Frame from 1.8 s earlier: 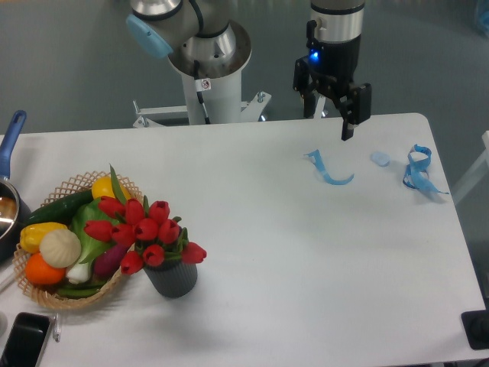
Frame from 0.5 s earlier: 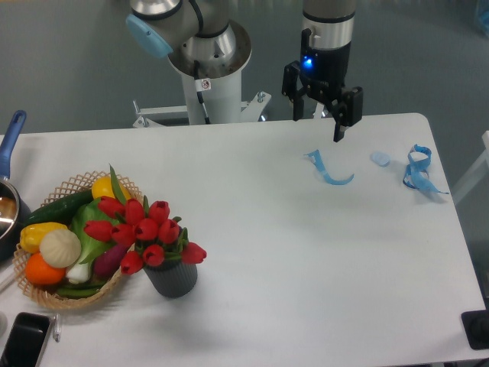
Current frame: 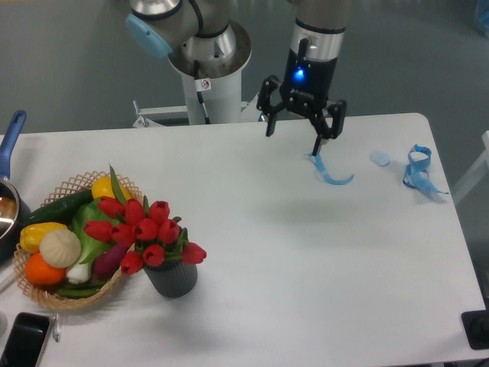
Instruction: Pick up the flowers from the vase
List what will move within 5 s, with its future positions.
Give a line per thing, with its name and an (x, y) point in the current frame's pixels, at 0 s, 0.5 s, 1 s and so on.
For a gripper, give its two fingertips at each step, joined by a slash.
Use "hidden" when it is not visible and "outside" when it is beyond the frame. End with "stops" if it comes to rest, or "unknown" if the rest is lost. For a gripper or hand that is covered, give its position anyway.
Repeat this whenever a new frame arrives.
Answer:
gripper: (314, 153)/(271, 135) (280, 186)/(238, 165) (240, 208)/(201, 183) (217, 224)/(180, 195) (202, 242)/(166, 212) (194, 247)/(157, 217) (184, 253)/(149, 221) (174, 257)/(149, 233) (169, 254)/(151, 237) (165, 250)/(151, 237) (162, 247)/(151, 237)

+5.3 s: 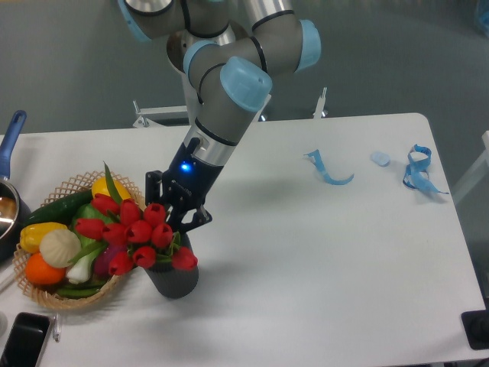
red tulip bouquet: (138, 233) (139, 219) (142, 202) (153, 187) (160, 184) (163, 181) (168, 179) (195, 168) (233, 166) (321, 176) (353, 186)
gripper: (161, 242)/(150, 231) (156, 231)/(145, 221) (162, 215)/(148, 205) (167, 205)/(153, 195) (173, 202)/(158, 193) (170, 199)/(155, 190) (171, 197)/(155, 188) (193, 186)/(176, 178) (227, 182)/(209, 174) (311, 193)/(293, 188) (347, 202)/(330, 198)

